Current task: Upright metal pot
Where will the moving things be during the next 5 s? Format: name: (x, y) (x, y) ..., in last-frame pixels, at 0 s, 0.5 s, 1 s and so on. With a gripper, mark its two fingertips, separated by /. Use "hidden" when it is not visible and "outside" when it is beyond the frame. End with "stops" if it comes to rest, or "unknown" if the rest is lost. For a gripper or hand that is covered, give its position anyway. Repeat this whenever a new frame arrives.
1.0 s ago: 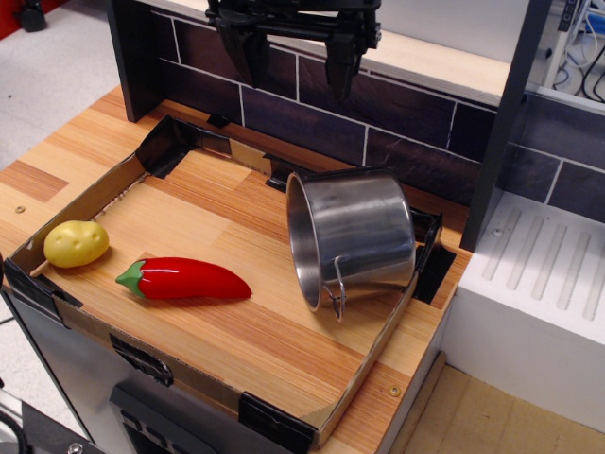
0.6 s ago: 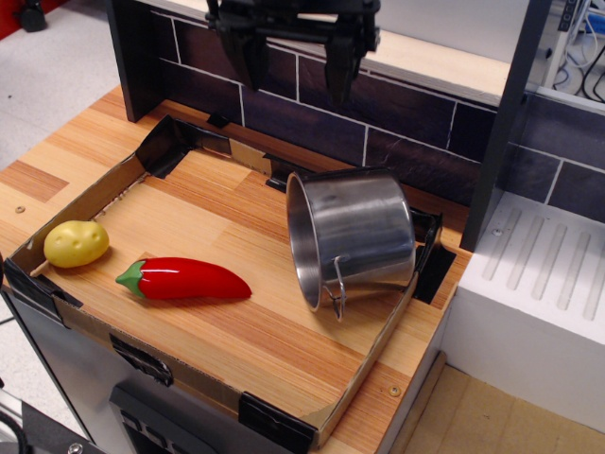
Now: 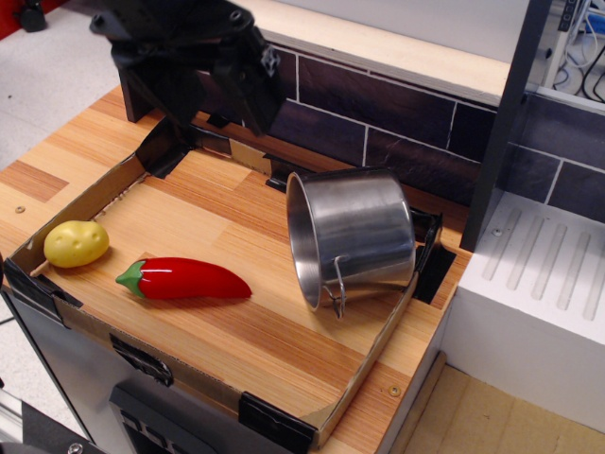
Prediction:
metal pot: (351, 236) (351, 236) (351, 236) (352, 236) (356, 234) (353, 226) (331, 224) (309, 223) (286, 221) (307, 234) (318, 245)
black robot gripper: (185, 125)/(262, 133) (228, 219)/(300, 237) (291, 270)/(364, 290) (313, 291)/(382, 310) (320, 299)/(362, 312) (313, 283)/(354, 293) (310, 280)/(349, 294) (307, 277)/(345, 295) (303, 274)/(340, 296) (307, 258)/(363, 289) (305, 230)/(382, 268)

